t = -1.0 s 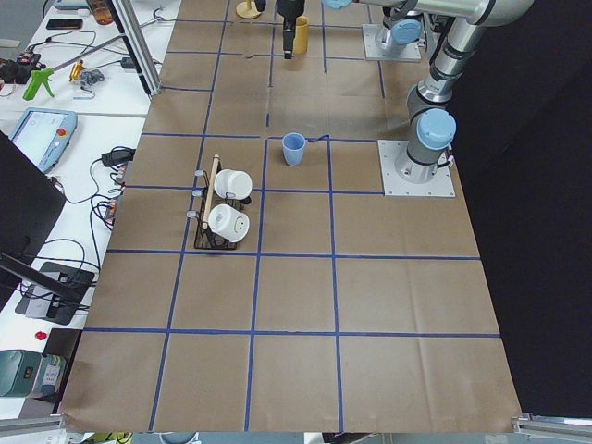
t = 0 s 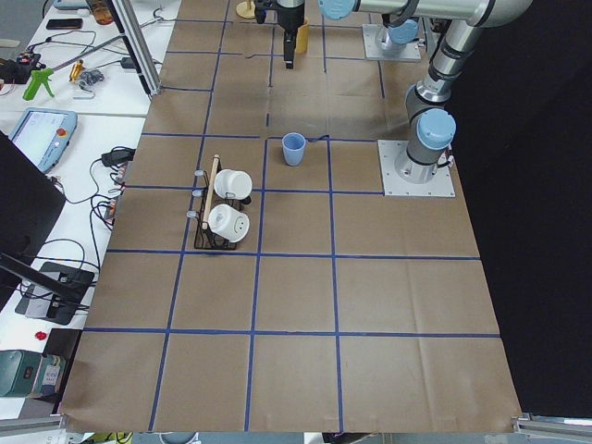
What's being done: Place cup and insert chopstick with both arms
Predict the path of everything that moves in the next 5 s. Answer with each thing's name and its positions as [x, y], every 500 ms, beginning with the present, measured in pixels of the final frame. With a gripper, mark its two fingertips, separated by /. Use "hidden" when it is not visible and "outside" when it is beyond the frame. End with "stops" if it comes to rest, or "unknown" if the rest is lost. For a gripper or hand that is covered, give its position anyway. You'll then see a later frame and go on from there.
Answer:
light blue cup: [293, 149] [293, 149] [293, 149] [293, 149] [287, 127] [280, 103] [275, 85] stops
pink chopstick: hidden hidden hidden [294, 24] hidden hidden hidden hidden hidden hidden [269, 7]
right gripper: [290, 68]/[290, 64] [290, 93]/[290, 88] [291, 118]/[291, 112] [291, 143]/[291, 136] [286, 120]/[286, 114] [279, 95]/[279, 90] [275, 75]/[275, 72] [275, 74]/[275, 70] [273, 67]/[273, 63] [275, 58]/[275, 54] [282, 53]/[282, 49]

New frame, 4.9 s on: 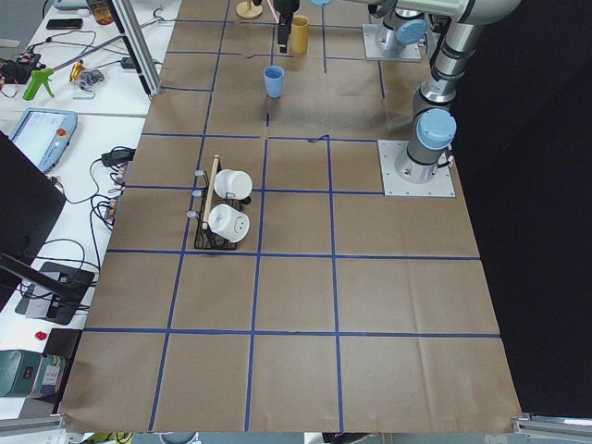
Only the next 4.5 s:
pink chopstick: [269, 2] [269, 33] [269, 49] [268, 56] [267, 62] [265, 67] stops
left gripper: outside [258, 21]/[258, 19] [257, 26]/[257, 24] [255, 34]/[255, 32] [253, 38]/[253, 34] [250, 41]/[250, 36] outside outside outside outside

